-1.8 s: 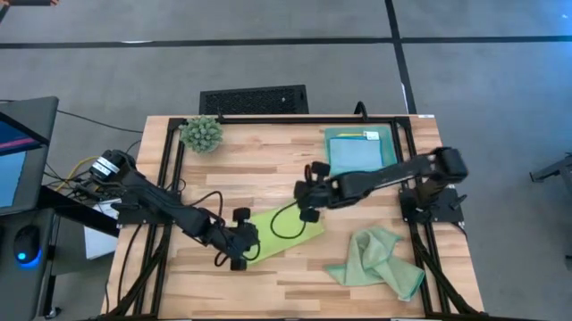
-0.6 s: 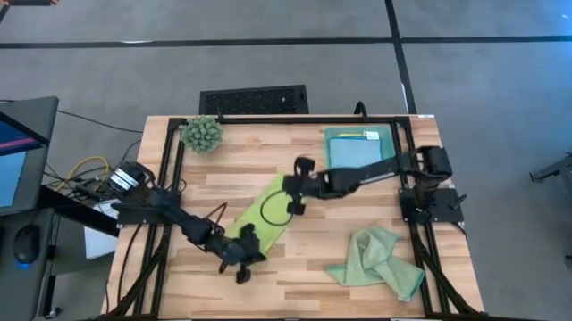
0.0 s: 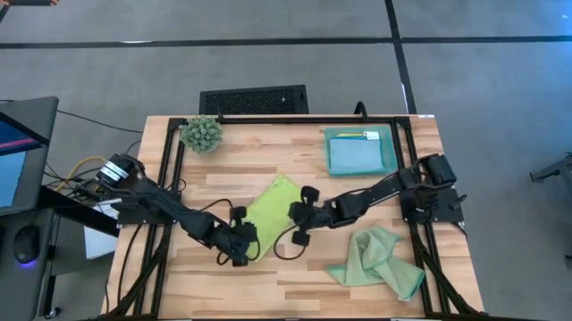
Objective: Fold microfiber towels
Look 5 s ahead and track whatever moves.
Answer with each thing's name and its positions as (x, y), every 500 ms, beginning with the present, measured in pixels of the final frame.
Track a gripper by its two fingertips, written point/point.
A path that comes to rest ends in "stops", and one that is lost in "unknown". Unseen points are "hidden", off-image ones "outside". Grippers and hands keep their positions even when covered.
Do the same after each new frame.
lime green microfiber towel: (270, 216) (273, 222) (276, 224) (275, 223) (278, 225) (281, 226) (284, 227) (288, 228) (284, 231) stops
robot's left gripper: (257, 237)/(257, 237) (274, 254)/(274, 254) (287, 240)/(287, 240) (273, 220)/(273, 220) (270, 217)/(270, 217) (269, 233)/(269, 233) (253, 219)/(253, 219) (249, 226)/(249, 226) (254, 237)/(254, 237) (248, 250)/(248, 251) (246, 243)/(245, 250)
robot's right gripper: (288, 214)/(288, 214) (287, 197)/(287, 197) (291, 207)/(291, 207) (283, 258)/(283, 258) (296, 257)/(296, 257) (324, 220)/(324, 220) (311, 231)/(311, 230) (319, 229)/(319, 229) (325, 216)/(326, 215) (322, 255)/(322, 250) (321, 261)/(318, 248)

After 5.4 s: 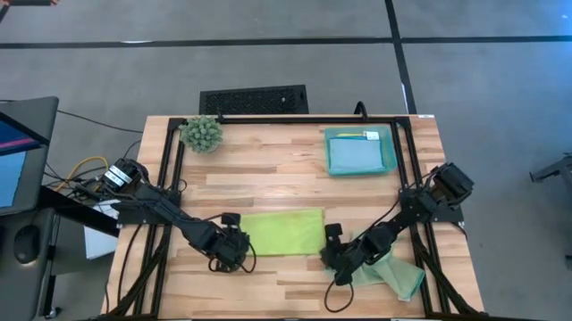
robot's left gripper: (240, 240)/(239, 246) (239, 240)/(238, 246) (238, 240)/(238, 246) (238, 240)/(237, 246) (238, 240)/(237, 246) (238, 240)/(237, 246) (238, 241)/(237, 247) (238, 241)/(237, 247) (238, 242)/(237, 248) (241, 238)/(241, 244) (282, 220)/(282, 224)
robot's right gripper: (321, 257)/(320, 250) (316, 250)/(316, 250) (320, 228)/(320, 228) (312, 217)/(311, 217) (306, 203)/(306, 203) (299, 207)/(299, 207) (311, 230)/(311, 230) (320, 240)/(320, 240) stops

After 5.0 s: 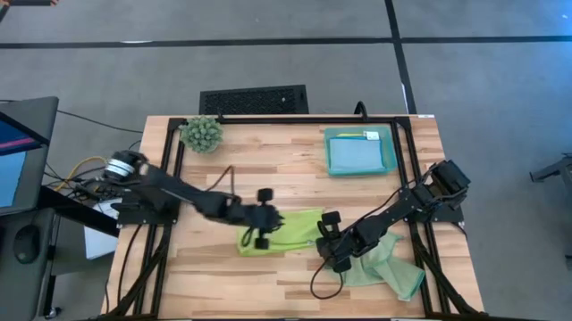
lime green microfiber towel: (280, 232) (280, 231) (282, 227) (284, 224) (284, 224) (285, 226) (286, 228) (288, 228) (290, 228) stops
robot's left gripper: (282, 220)/(282, 224) (305, 219)/(305, 219) (302, 208)/(302, 208) (303, 204)/(303, 204) (298, 229)/(298, 229) (302, 240)/(302, 240) (292, 235)/(292, 235) (296, 241)/(296, 241) (320, 251)/(320, 251) stops
robot's right gripper: (323, 242)/(323, 242) (323, 243)/(323, 243) (324, 245)/(324, 245) (324, 246)/(324, 246) (324, 246)/(324, 246) (324, 247)/(324, 246) (322, 257)/(322, 254) (334, 251)/(332, 242) (332, 224)/(333, 219) (328, 224)/(328, 224) (337, 213)/(337, 212)

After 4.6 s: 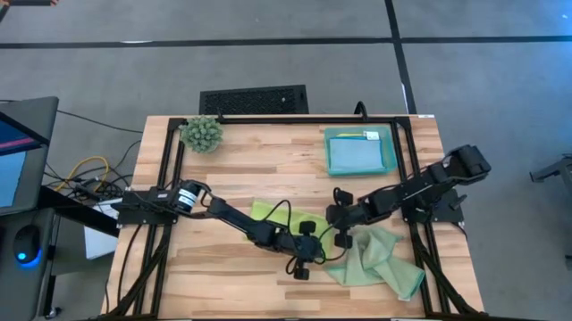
lime green microfiber towel: (290, 229) (293, 226) (286, 236) (263, 239) (249, 244) (244, 244) (246, 241) (248, 240) stops
robot's left gripper: (319, 255)/(319, 255) (318, 255)/(318, 255) (294, 275)/(294, 275) (244, 272)/(244, 272) (226, 280)/(226, 280) (223, 274)/(223, 274) (219, 277)/(219, 277) (221, 275)/(221, 275) (227, 274)/(227, 274) (231, 281)/(231, 281) (233, 282)/(229, 291)
robot's right gripper: (329, 223)/(329, 223) (341, 209)/(341, 209) (335, 219)/(335, 219) (289, 223)/(289, 223) (268, 209)/(268, 209) (267, 215)/(267, 215) (261, 215)/(261, 215) (262, 246)/(262, 246) (266, 248)/(266, 248) (271, 264)/(271, 263) (266, 275)/(264, 267)

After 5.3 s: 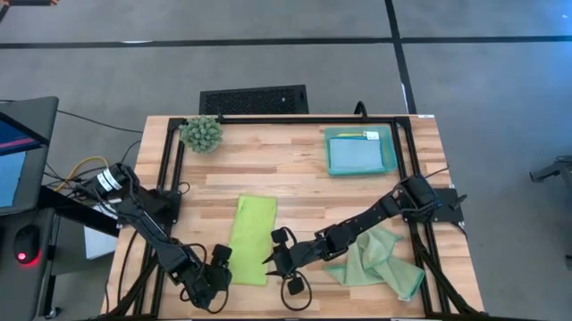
lime green microfiber towel: (252, 240) (252, 240) (253, 242) (253, 242) (253, 242) (254, 244) (261, 256) (282, 292) (271, 251) (266, 238) (266, 241)
robot's left gripper: (232, 276)/(227, 287) (229, 274)/(226, 283) (232, 276)/(231, 281) (231, 278)/(231, 279) (232, 279)/(232, 280) (236, 285)/(236, 286) (249, 285)/(249, 285) (254, 278)/(254, 278) (245, 210)/(245, 210) (251, 239)/(251, 239) (250, 252)/(250, 252)
robot's right gripper: (266, 275)/(263, 263) (267, 275)/(263, 264) (270, 291)/(264, 281) (270, 289)/(265, 278) (272, 287)/(268, 278) (271, 280)/(271, 279) (275, 276)/(275, 275) (275, 263)/(275, 263) (276, 204)/(276, 204) (283, 237)/(283, 237) (285, 251)/(285, 251)

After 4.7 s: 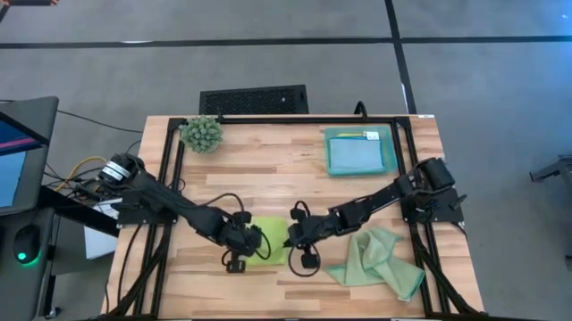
lime green microfiber towel: (266, 240) (267, 241) (267, 243) (267, 243) (263, 243) (260, 243) (261, 244) (263, 244) (264, 238) (266, 232) (267, 227)
robot's left gripper: (251, 248)/(251, 248) (250, 254)/(250, 254) (249, 255)/(249, 255) (246, 254)/(246, 254) (245, 253)/(245, 253) (239, 246)/(237, 256) (256, 243)/(256, 249) (264, 232)/(264, 233) (266, 215)/(266, 215) (270, 233)/(270, 233) (266, 248)/(266, 248)
robot's right gripper: (283, 246)/(283, 246) (285, 252)/(285, 252) (285, 257)/(285, 257) (287, 264)/(286, 257) (281, 241)/(279, 228) (275, 243)/(273, 231) (278, 241)/(276, 233) (276, 239)/(274, 232) (280, 239)/(280, 238) (281, 224)/(281, 224) (282, 230)/(281, 230)

